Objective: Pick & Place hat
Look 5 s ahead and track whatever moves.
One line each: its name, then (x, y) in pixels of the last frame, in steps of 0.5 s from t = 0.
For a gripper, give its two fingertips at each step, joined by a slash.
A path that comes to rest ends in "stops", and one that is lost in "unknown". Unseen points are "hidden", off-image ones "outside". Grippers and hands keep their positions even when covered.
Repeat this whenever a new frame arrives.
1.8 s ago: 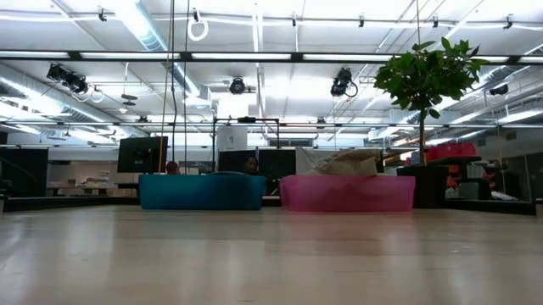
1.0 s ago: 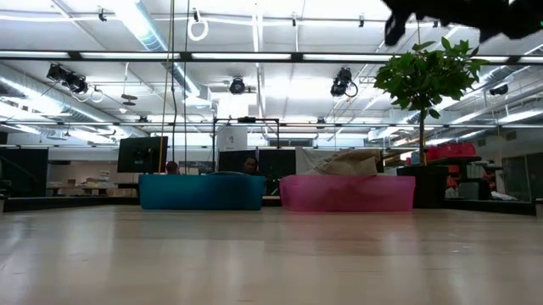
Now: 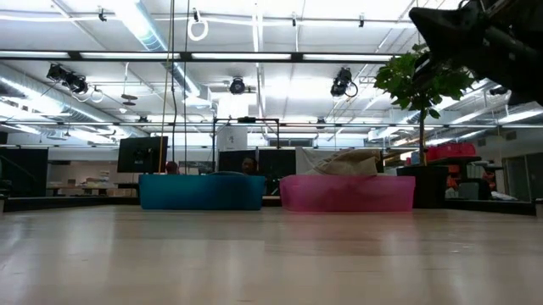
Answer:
robot's right gripper: (411, 13)/(410, 14) (408, 31)/(407, 32) (406, 41)/(405, 43) stops

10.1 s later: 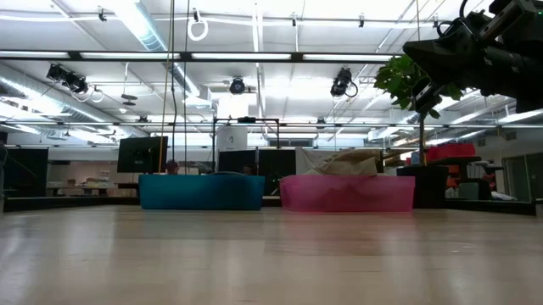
blue-gray baseball cap: hidden (17, 112) (105, 111) (167, 122) (188, 136) (200, 152) (211, 168) (210, 166) (213, 168) (208, 169) (207, 169)
robot's left gripper: outside outside (133, 79)/(134, 79) (201, 95)/(201, 95) (215, 110)/(216, 110) (224, 125)/(224, 125) (225, 156)/(226, 156) (226, 157)/(227, 157) (228, 160)/(228, 160) (230, 164)/(240, 162) (214, 143)/(227, 142)

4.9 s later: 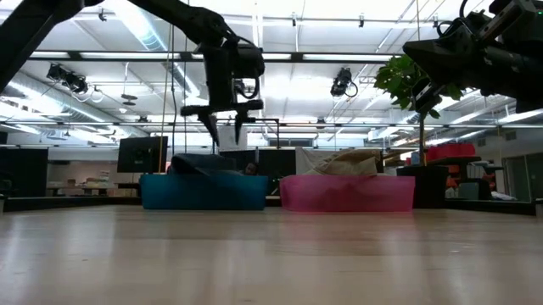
robot's left gripper: (218, 143)/(236, 142) (207, 149)/(207, 149) (192, 191)/(192, 191) (210, 147)/(210, 147) (238, 92)/(239, 92) outside outside outside outside outside outside

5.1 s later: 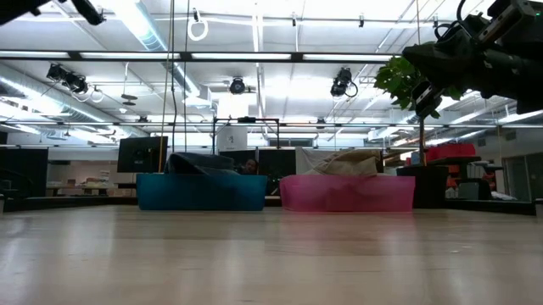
robot's left gripper: outside outside outside (123, 44)/(123, 44) (122, 76)/(122, 76) stops

